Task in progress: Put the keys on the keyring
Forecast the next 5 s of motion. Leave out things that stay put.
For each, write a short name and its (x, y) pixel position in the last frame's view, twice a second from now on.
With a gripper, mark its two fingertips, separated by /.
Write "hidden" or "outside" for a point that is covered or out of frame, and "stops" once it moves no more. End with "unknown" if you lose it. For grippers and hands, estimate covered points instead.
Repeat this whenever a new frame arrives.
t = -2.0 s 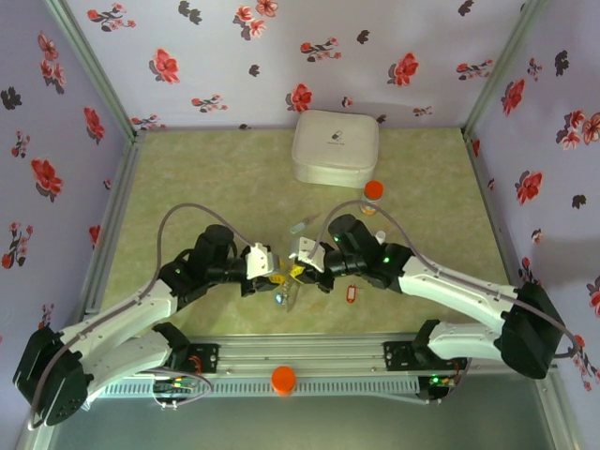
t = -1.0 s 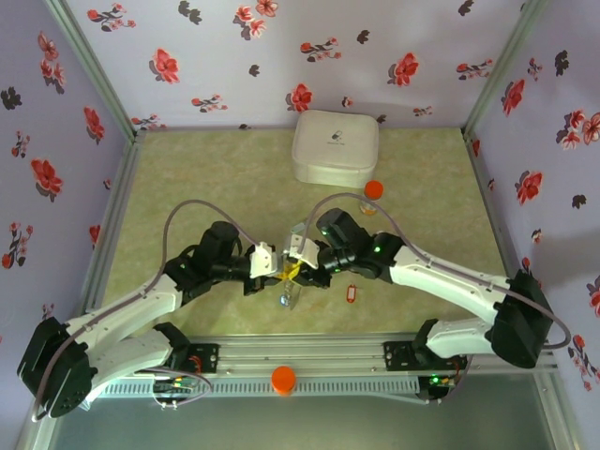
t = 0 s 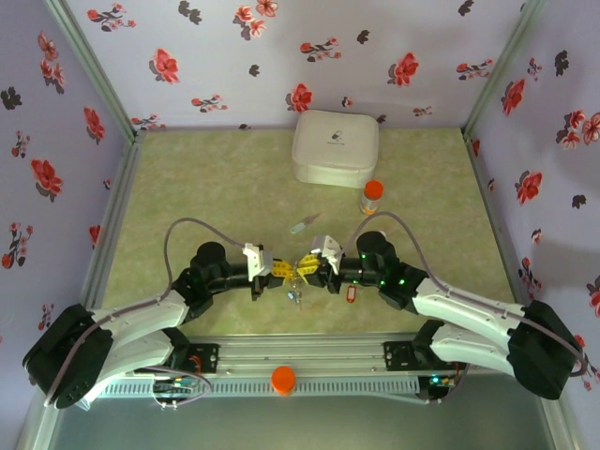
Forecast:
robot's right gripper: (299, 270)/(300, 265) (305, 282)/(307, 272) (302, 279)/(304, 271) (298, 275)/(299, 271) (297, 272)/(297, 272) (296, 273)/(296, 273) (294, 274)/(294, 273) (302, 283)/(304, 272) (297, 278)/(300, 268) (298, 278)/(301, 268) (301, 288)/(303, 279)

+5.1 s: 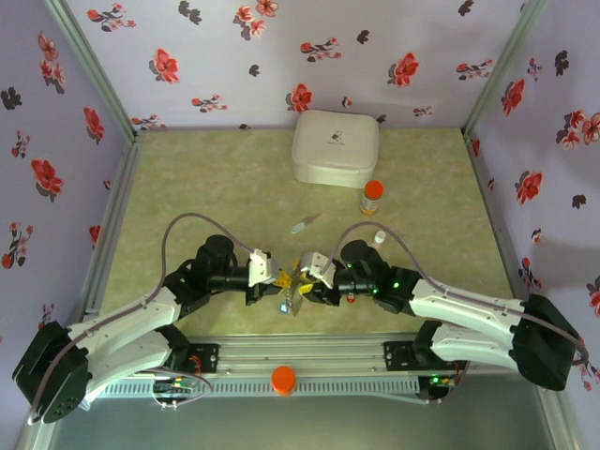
robot's right gripper: (300, 289)/(302, 279) (298, 287)/(299, 280) (296, 281)/(296, 279) (295, 280)/(295, 279) (295, 281)/(295, 281) (305, 278)/(306, 271) (300, 277)/(301, 270) (297, 279)/(298, 275) (295, 278)/(295, 277) (296, 276)/(296, 276) (291, 279)/(291, 279)

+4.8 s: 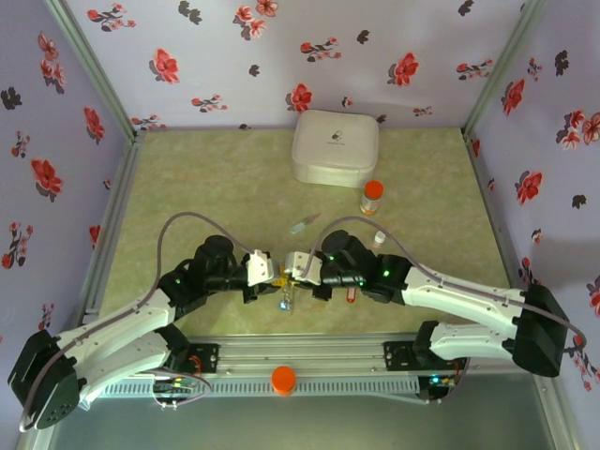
large metal keyring with tagged keys: (288, 288) (290, 286) (292, 284) (292, 285) (291, 286) (290, 281) (288, 269) (271, 264) (279, 278) (285, 284) (285, 284)
robot's left gripper: (287, 275)/(287, 280) (289, 279)/(289, 279) (290, 278)/(290, 278) (291, 277)/(291, 277) (291, 277)/(291, 277) (289, 279)/(289, 279) (284, 266)/(284, 266) (268, 246)/(268, 246) (307, 272)/(306, 279) (278, 219)/(289, 238) (237, 220)/(255, 218)
robot's right gripper: (292, 278)/(292, 277) (294, 282)/(295, 274) (296, 279)/(297, 271) (294, 277)/(295, 270) (296, 280)/(297, 273) (296, 280)/(298, 273) (306, 263)/(311, 256) (316, 248)/(322, 242) (345, 240)/(353, 235) (342, 247)/(350, 243) (286, 252)/(291, 249)

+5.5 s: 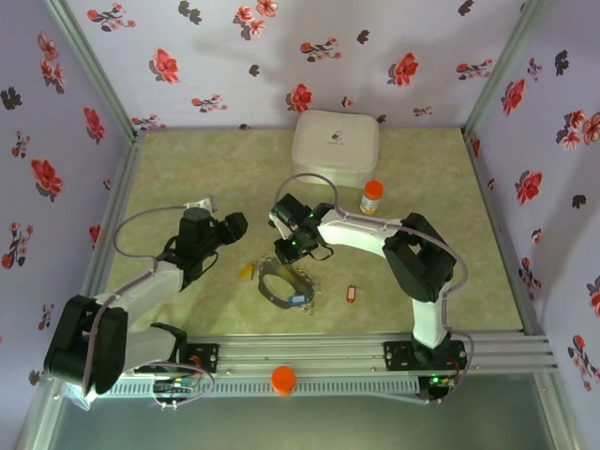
large metal keyring with tagged keys: (285, 284) (285, 284) (285, 284) (285, 284) (285, 284) (285, 284) (285, 284) (283, 283) (282, 279) (284, 273) (286, 268)
robot's left gripper: (225, 224)/(242, 217) (225, 222)/(242, 216) (224, 221)/(241, 215) (224, 221)/(241, 215) (224, 222)/(241, 216) (223, 222)/(241, 216) (223, 221)/(241, 216) (222, 221)/(240, 216) (217, 214)/(237, 214) (233, 213)/(246, 219) (259, 220)/(262, 224)
robot's right gripper: (283, 258)/(288, 255) (279, 250)/(288, 249) (277, 251)/(283, 251) (275, 250)/(280, 250) (278, 253)/(285, 253) (277, 254)/(281, 254) (277, 253)/(277, 253) (270, 252)/(270, 252) (263, 241)/(264, 241) (272, 239)/(272, 239) (278, 241)/(278, 241)

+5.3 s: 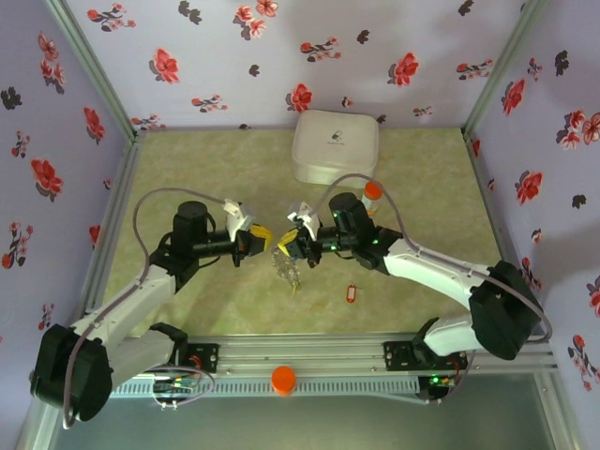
large metal keyring with tagged keys: (287, 264) (285, 265) (284, 266) (283, 268) (282, 270) (281, 266) (282, 270) (282, 278) (280, 280) (282, 276) (285, 274)
robot's left gripper: (273, 236)/(273, 237) (277, 253)/(277, 253) (279, 252)/(279, 254) (280, 248)/(282, 256) (280, 250)/(281, 256) (282, 252)/(282, 252) (279, 250)/(279, 250) (280, 263)/(280, 263) (279, 265)/(279, 265) (280, 264)/(280, 264) (271, 251)/(274, 262)
robot's right gripper: (281, 244)/(281, 244) (280, 241)/(280, 241) (278, 244)/(279, 244) (277, 244)/(277, 244) (277, 249)/(277, 249) (278, 248)/(280, 240) (296, 257)/(298, 245) (285, 259)/(286, 249) (288, 267)/(288, 257) (283, 264)/(283, 263) (287, 256)/(287, 255)

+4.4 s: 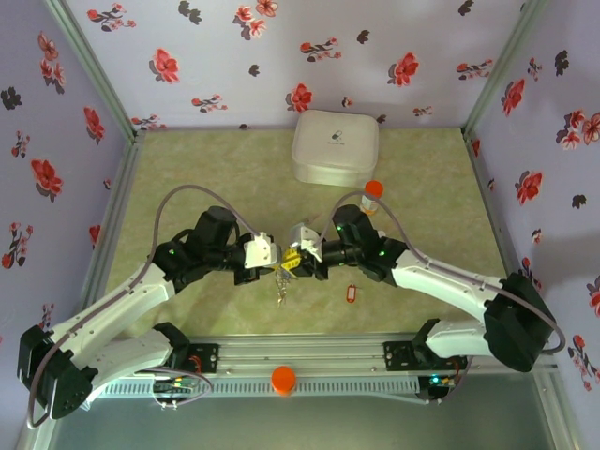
robot's left gripper: (279, 263)/(279, 263) (270, 251)/(273, 263) (279, 253)/(280, 260) (279, 250)/(281, 257) (279, 253)/(280, 256) (281, 257)/(281, 257) (283, 256)/(283, 256) (279, 264)/(279, 264) (279, 266)/(279, 266) (279, 266)/(279, 266) (262, 241)/(267, 255)
robot's right gripper: (283, 266)/(283, 261) (287, 259)/(287, 259) (284, 249)/(284, 249) (285, 249)/(285, 249) (285, 255)/(285, 255) (283, 257)/(283, 257) (292, 260)/(292, 251) (289, 273)/(289, 265) (286, 268)/(287, 259) (283, 269)/(283, 264) (288, 266)/(288, 266)

